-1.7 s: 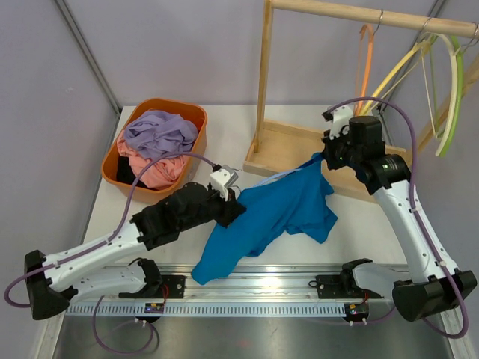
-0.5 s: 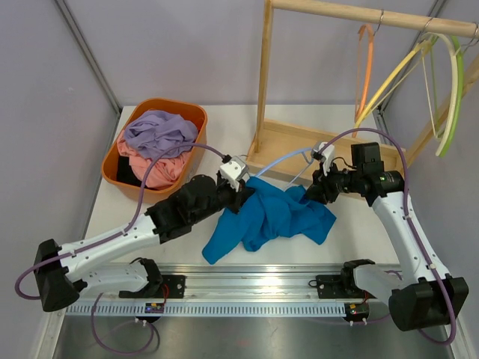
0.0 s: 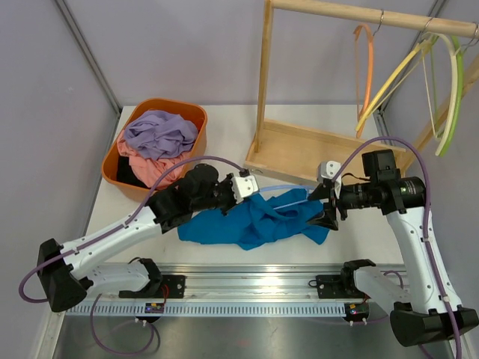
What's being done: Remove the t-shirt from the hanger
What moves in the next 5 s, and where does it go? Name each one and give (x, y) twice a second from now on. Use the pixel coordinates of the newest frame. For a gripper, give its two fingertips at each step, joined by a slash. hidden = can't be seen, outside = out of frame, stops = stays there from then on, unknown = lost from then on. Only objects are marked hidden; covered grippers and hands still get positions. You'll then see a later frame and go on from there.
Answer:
blue t-shirt: (258, 221) (261, 221) (265, 219) (274, 214) (279, 211) (280, 211) (274, 210) stops
light blue hanger: (273, 198) (282, 207) (290, 208) (295, 201) (299, 198) (300, 197) (301, 193) (302, 190) (288, 199) (282, 206) (281, 209)
robot's left gripper: (249, 195)/(249, 198) (259, 201)/(259, 204) (261, 199)/(261, 201) (239, 159)/(257, 185) (255, 186)/(275, 195) (269, 182)/(270, 182) (220, 170)/(220, 170) (222, 185)/(239, 189) (208, 176)/(223, 205) (228, 189)/(231, 216) (228, 203)/(229, 221)
robot's right gripper: (306, 221)/(307, 199) (291, 218)/(289, 197) (285, 209)/(285, 208) (295, 200)/(296, 198) (296, 197)/(297, 195) (297, 198)/(298, 196) (310, 202)/(311, 200) (315, 194)/(316, 192) (306, 202)/(306, 200) (298, 212)/(298, 209) (297, 211)/(296, 208)

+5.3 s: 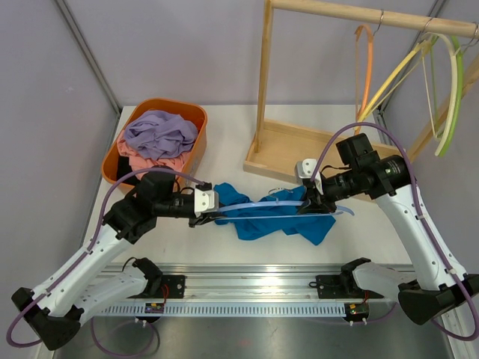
light blue hanger: (281, 209) (278, 210) (258, 209) (246, 156) (282, 87) (303, 56) (303, 58) (302, 52) (301, 57) (302, 64) (307, 63)
robot's left gripper: (228, 209)/(228, 216) (226, 212)/(226, 215) (216, 219)/(217, 220) (218, 175)/(219, 176) (254, 113)/(256, 114) (280, 83)/(282, 84) (287, 83)/(289, 83) (276, 88)/(299, 95) (222, 124)/(251, 138) (236, 203)/(259, 214) (261, 212)/(266, 215)
robot's right gripper: (296, 211)/(296, 208) (294, 212)/(294, 208) (300, 190)/(308, 168) (309, 199)/(322, 179) (303, 213)/(313, 193) (302, 216)/(310, 195) (301, 218)/(309, 197) (302, 222)/(309, 199) (303, 222)/(308, 200) (300, 207)/(311, 191) (303, 207)/(315, 191)

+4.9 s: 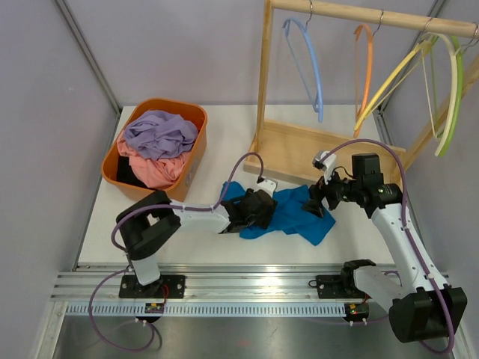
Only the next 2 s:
blue t-shirt: (280, 212) (271, 217) (165, 123) (165, 150) (165, 163)
robot's left gripper: (254, 211)/(268, 217) (247, 207)/(248, 207) (151, 114)/(152, 114) (155, 144)/(156, 144) (156, 175)/(170, 170)

